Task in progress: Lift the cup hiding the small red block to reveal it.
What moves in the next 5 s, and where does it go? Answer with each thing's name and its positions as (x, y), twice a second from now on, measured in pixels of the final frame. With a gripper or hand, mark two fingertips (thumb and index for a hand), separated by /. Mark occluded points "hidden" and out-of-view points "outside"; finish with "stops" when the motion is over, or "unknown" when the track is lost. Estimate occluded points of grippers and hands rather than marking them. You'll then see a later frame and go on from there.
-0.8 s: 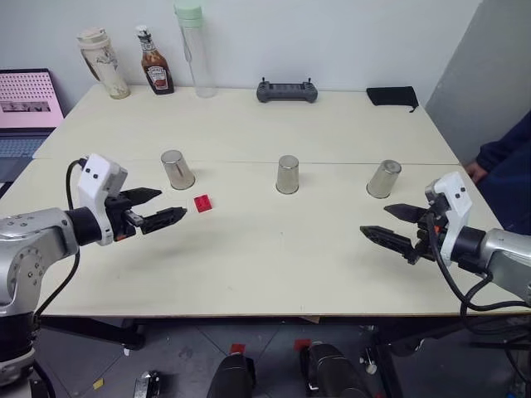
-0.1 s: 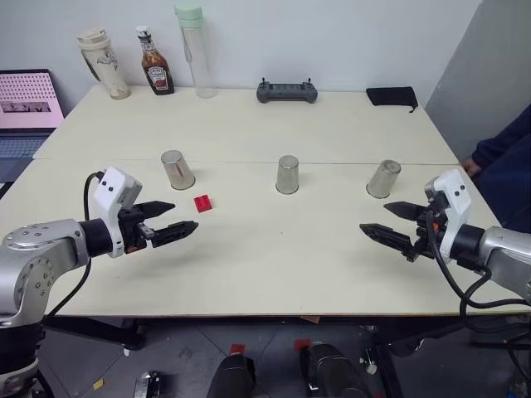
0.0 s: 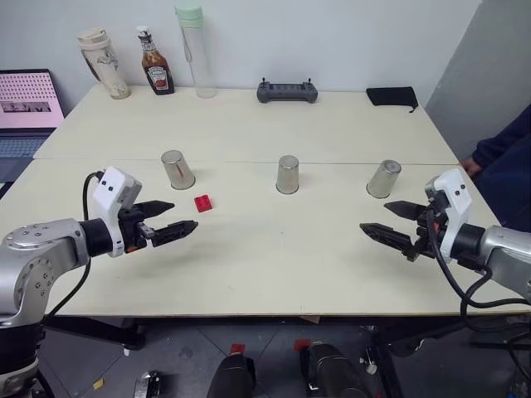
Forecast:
steel cup: (178, 170) (178, 170) (178, 170) (184, 168) (191, 173) (221, 172) (267, 162) hidden (295, 177) stops
steel cup: (288, 175) (288, 175) (288, 175) (288, 175) (288, 175) (262, 177) (219, 179) (195, 172) stops
left gripper: (175, 205)/(198, 223) (176, 204)/(200, 223) (178, 202)/(201, 222) (181, 209)/(203, 229) (179, 209)/(201, 229) (177, 209)/(199, 229) (176, 210)/(198, 231) (174, 211)/(197, 231) (200, 208)/(223, 232) (220, 211)/(244, 234) (229, 207)/(253, 231)
right gripper: (383, 206)/(359, 225) (382, 205)/(358, 224) (381, 204)/(357, 224) (381, 204)/(357, 223) (380, 202)/(356, 222) (378, 201)/(354, 220) (376, 199)/(352, 219) (376, 201)/(352, 219) (357, 207)/(333, 226) (331, 181)/(307, 192) (312, 170)/(290, 181)
hand on the right: (462, 165)/(467, 176) (430, 145)/(432, 153) (398, 124)/(397, 131) (223, 153)/(199, 157) (203, 180)/(178, 182) (232, 178)/(209, 179) (275, 165)/(256, 167) outside (374, 153)/(351, 139) outside outside
hand on the left: outside outside outside outside (510, 192)/(507, 199) (405, 185)/(393, 193) (230, 175)/(204, 183) (208, 173)/(170, 180) (337, 53)/(291, 76) outside outside

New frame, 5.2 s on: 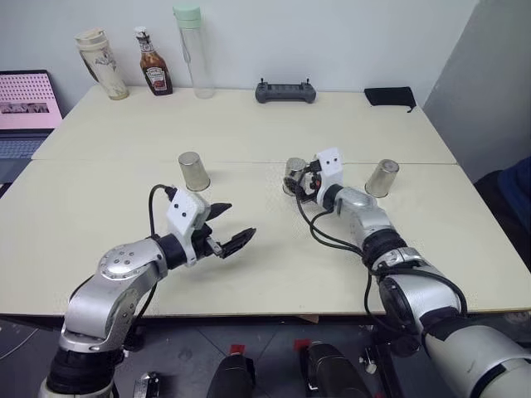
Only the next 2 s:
steel cup: (295, 177) (295, 177) (293, 163) (333, 171) (332, 181)
left gripper: (232, 205)/(256, 229) (239, 202)/(262, 226) (240, 202)/(264, 226) (241, 201)/(265, 225) (241, 197)/(264, 221)
right gripper: (305, 168)/(284, 180) (304, 167)/(284, 176) (303, 154)/(283, 162) (343, 160)/(323, 168) (344, 178)/(322, 191)

